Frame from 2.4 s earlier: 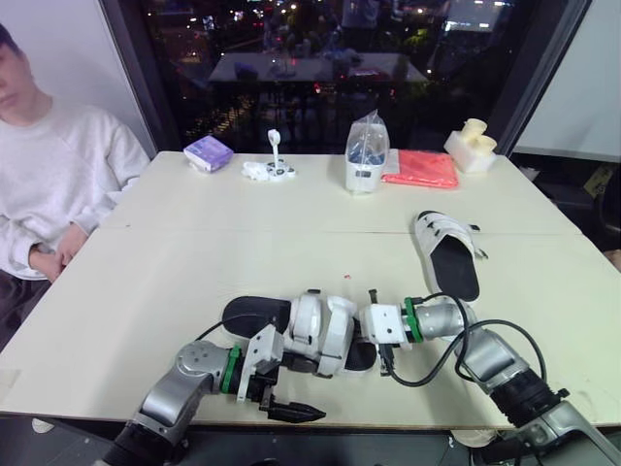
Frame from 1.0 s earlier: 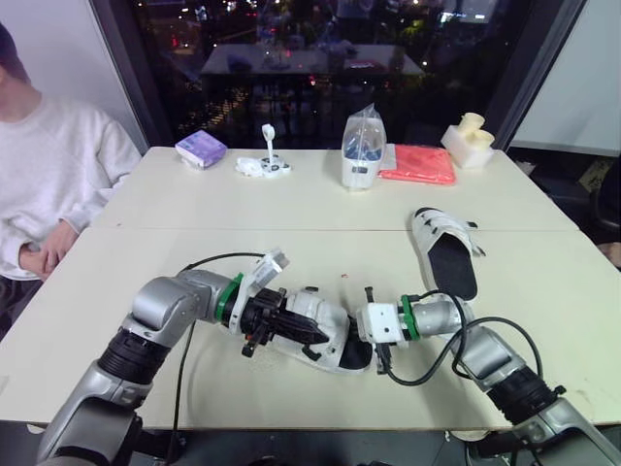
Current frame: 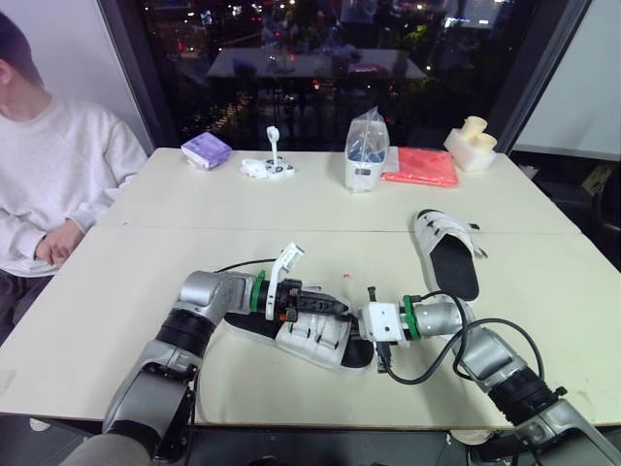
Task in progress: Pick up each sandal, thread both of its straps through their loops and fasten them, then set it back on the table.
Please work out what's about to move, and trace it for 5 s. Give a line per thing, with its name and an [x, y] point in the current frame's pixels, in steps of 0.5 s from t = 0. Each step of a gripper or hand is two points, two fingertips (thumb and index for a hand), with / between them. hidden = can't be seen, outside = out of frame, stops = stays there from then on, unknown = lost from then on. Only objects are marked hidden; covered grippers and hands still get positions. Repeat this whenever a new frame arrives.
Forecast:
left gripper: [348, 310]/[347, 307] [365, 277]/[360, 274] [362, 258]/[345, 247] [351, 287]/[350, 274] [351, 281]/[351, 275] [350, 269]/[350, 266] [349, 273]/[348, 259] [348, 280]/[345, 253] [342, 283]/[338, 245] [318, 267]/[308, 233] [307, 262]/[295, 239]
hand on the left: [55, 244]/[55, 261] [60, 247]/[65, 261] [57, 250]/[59, 264] [56, 250]/[58, 267] [62, 250]/[64, 262] [67, 248]/[70, 259] [66, 249]/[69, 260] [64, 250]/[67, 261] [62, 251]/[65, 262] stops
hand on the right: [47, 244]/[53, 263] [45, 246]/[49, 262] [45, 249]/[50, 265] [47, 249]/[53, 266] [37, 242]/[29, 254] [32, 217]/[19, 223] [34, 220]/[24, 227] [37, 232]/[31, 242] [41, 241]/[38, 254] [47, 243]/[49, 257] [50, 243]/[55, 259]

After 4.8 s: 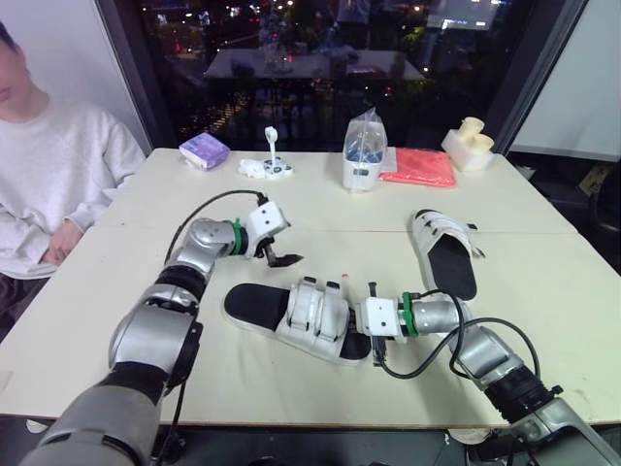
white sandal with black insole: [300, 321] [302, 322] [305, 323] [307, 320] [308, 306] [309, 292] [310, 286] [310, 282] [304, 260] [283, 245] [281, 246]
left gripper: [303, 257]/[290, 225] [313, 268]/[301, 259] [324, 279]/[312, 292] [333, 284]/[322, 315] [334, 267]/[324, 300] [335, 250]/[327, 285] [337, 253]/[332, 275] [338, 260]/[337, 266] [325, 235]/[327, 240] [287, 205]/[291, 209] [284, 203]/[289, 210]
right gripper: [322, 323]/[322, 319] [338, 323]/[338, 319] [354, 322]/[354, 318] [367, 321]/[367, 317] [365, 320]/[365, 316] [364, 318]/[364, 314] [363, 316]/[363, 313] [362, 315]/[362, 312] [359, 318]/[359, 315] stops

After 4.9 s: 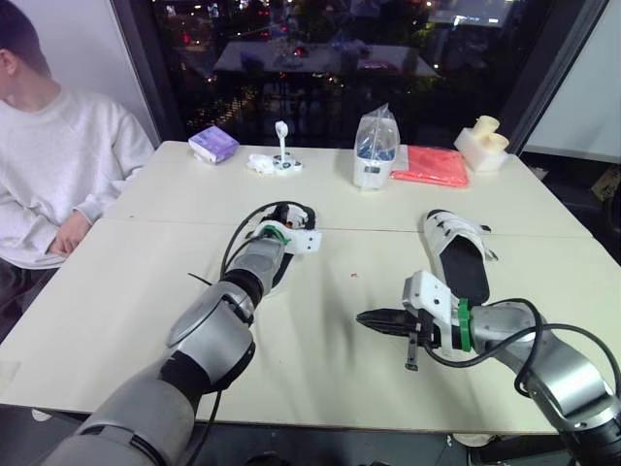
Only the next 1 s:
left gripper: [284, 204]/[288, 208] [285, 197]/[294, 221] [280, 207]/[297, 237]

